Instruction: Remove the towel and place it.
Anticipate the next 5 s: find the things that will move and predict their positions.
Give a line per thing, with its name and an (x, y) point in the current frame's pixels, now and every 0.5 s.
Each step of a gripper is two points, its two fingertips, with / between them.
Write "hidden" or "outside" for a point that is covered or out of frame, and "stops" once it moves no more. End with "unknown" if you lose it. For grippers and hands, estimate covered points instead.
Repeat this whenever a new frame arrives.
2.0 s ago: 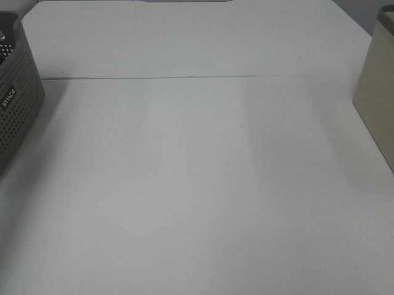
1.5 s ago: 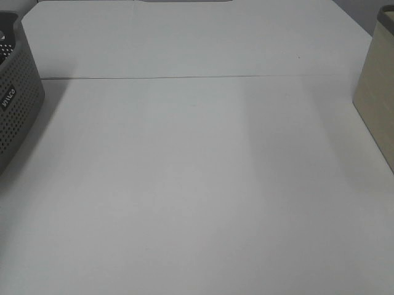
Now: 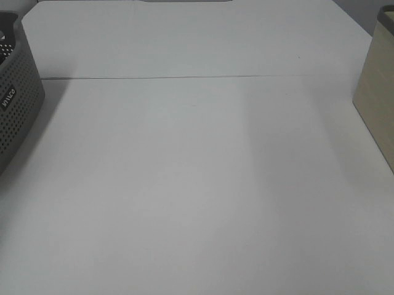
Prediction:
dark gray towel: hidden hidden hidden hidden hidden hidden hidden (65, 40) (91, 48) (115, 57) (123, 59)
right gripper: outside outside outside outside outside outside outside outside (298, 96)/(324, 75) (261, 80)/(279, 60) (216, 87)/(229, 72)

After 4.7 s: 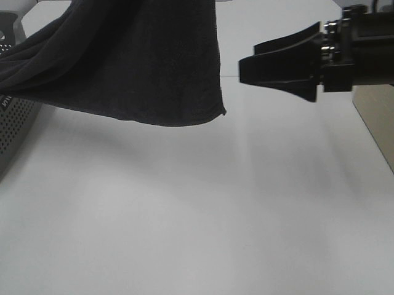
dark gray towel: (122, 60) (124, 59) (124, 58) (126, 55) (147, 49) (213, 59) (220, 49) (196, 41) (195, 38) stops
right gripper: (240, 71)/(254, 52) (204, 95)/(216, 82) (188, 102)/(196, 94) (197, 87)/(200, 81) outside outside outside outside outside outside outside

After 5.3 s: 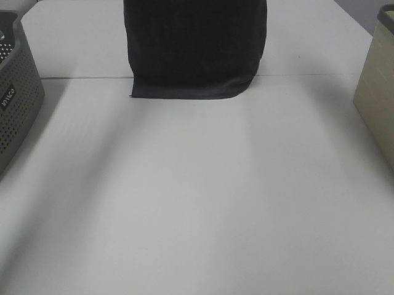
dark gray towel: (195, 36) (195, 37) (194, 43) (193, 56) (187, 69) (194, 108) (202, 167) (197, 208) (199, 212) stops
left gripper: outside outside outside outside (32, 7)/(36, 5) (25, 100)/(30, 95) (31, 211)/(36, 205) (27, 280)/(32, 274) outside outside outside
right gripper: outside outside outside outside outside (345, 57)/(340, 51) (367, 147)/(362, 141) (371, 230)/(366, 224) outside outside outside

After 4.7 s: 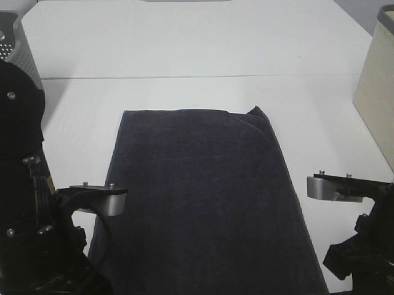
left gripper: outside outside outside outside (112, 229)/(156, 253) (96, 184)/(138, 201) (69, 108)/(108, 113) (75, 95)/(112, 93) (92, 113)/(127, 107) (105, 121)/(137, 112) (114, 119)/(145, 109)
right gripper: outside outside outside outside (330, 242)/(294, 245) (332, 191)/(296, 190) (336, 106)/(301, 99) (321, 91)/(290, 82) (305, 108)/(279, 98) (292, 115)/(267, 106) (280, 117)/(256, 108)

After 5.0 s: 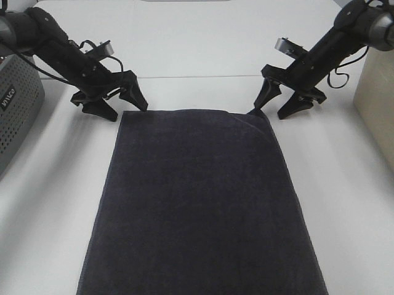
dark gray towel: (200, 212) (200, 211) (200, 211) (201, 205) (202, 194) (198, 187) (196, 188) (194, 188) (194, 189) (193, 192) (193, 194)
left gripper: (114, 119)/(145, 109) (135, 121)/(162, 115) (143, 125)/(147, 123) (143, 106)/(146, 104) (139, 83)/(143, 81) (137, 66)/(141, 63) (137, 66)/(141, 63) (137, 70)/(142, 66) (137, 75)/(142, 71) (137, 81)/(143, 78) (141, 72)/(150, 66)
right gripper: (280, 117)/(256, 108) (260, 119)/(240, 116) (257, 122)/(253, 121) (259, 99)/(256, 98) (260, 73)/(256, 72) (260, 59)/(256, 56) (258, 65)/(254, 62) (256, 64)/(253, 60) (254, 64)/(251, 60) (250, 70)/(246, 66) (250, 59)/(242, 57)

